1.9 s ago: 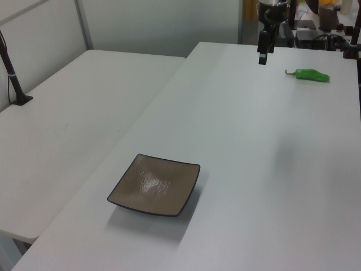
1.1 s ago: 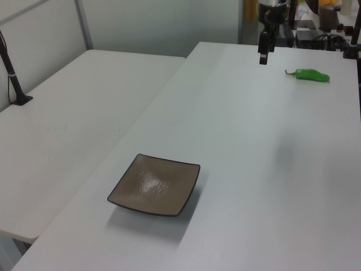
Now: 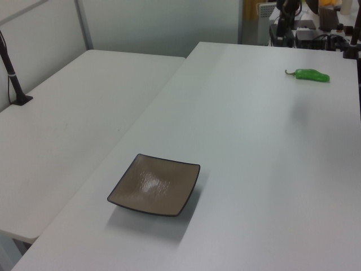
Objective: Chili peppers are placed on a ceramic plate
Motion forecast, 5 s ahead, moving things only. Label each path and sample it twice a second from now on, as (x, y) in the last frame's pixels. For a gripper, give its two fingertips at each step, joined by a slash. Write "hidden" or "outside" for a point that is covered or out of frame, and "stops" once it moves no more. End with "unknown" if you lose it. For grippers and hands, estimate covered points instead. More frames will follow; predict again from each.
green chili pepper: (310, 75) (310, 75) (310, 75) (310, 75) (310, 75) (310, 75) (310, 75) (309, 74) (304, 68) (292, 58) (267, 56)
gripper: (285, 33)/(279, 45) (293, 40)/(288, 53) (304, 48)/(298, 59) (310, 55)/(306, 66) (313, 63)/(310, 73) (316, 68)/(312, 77) (315, 75)/(313, 82) (314, 77)/(313, 81) (311, 73)/(310, 76) (298, 61)/(297, 63) (271, 61)/(267, 63)

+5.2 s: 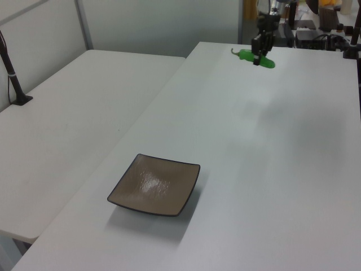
green chili pepper: (255, 59) (234, 66) (211, 82) (191, 113) (177, 126) (167, 144) (160, 175) (148, 184) stops
gripper: (260, 65)/(256, 66) (241, 73)/(236, 74) (217, 91)/(210, 91) (198, 121)/(191, 121) (182, 132)/(174, 132) (174, 149)/(166, 148) (177, 163)/(160, 163) (178, 157)/(157, 158) (198, 143)/(182, 153) (232, 111)/(224, 125) (261, 74)/(254, 87)

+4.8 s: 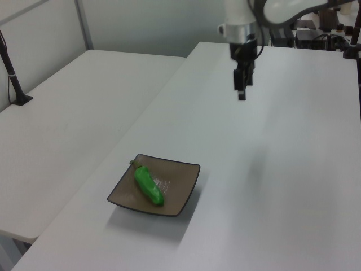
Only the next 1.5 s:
gripper: (251, 86)/(244, 100) (267, 63)/(260, 75) (276, 55)/(269, 64) (276, 56)/(269, 64)

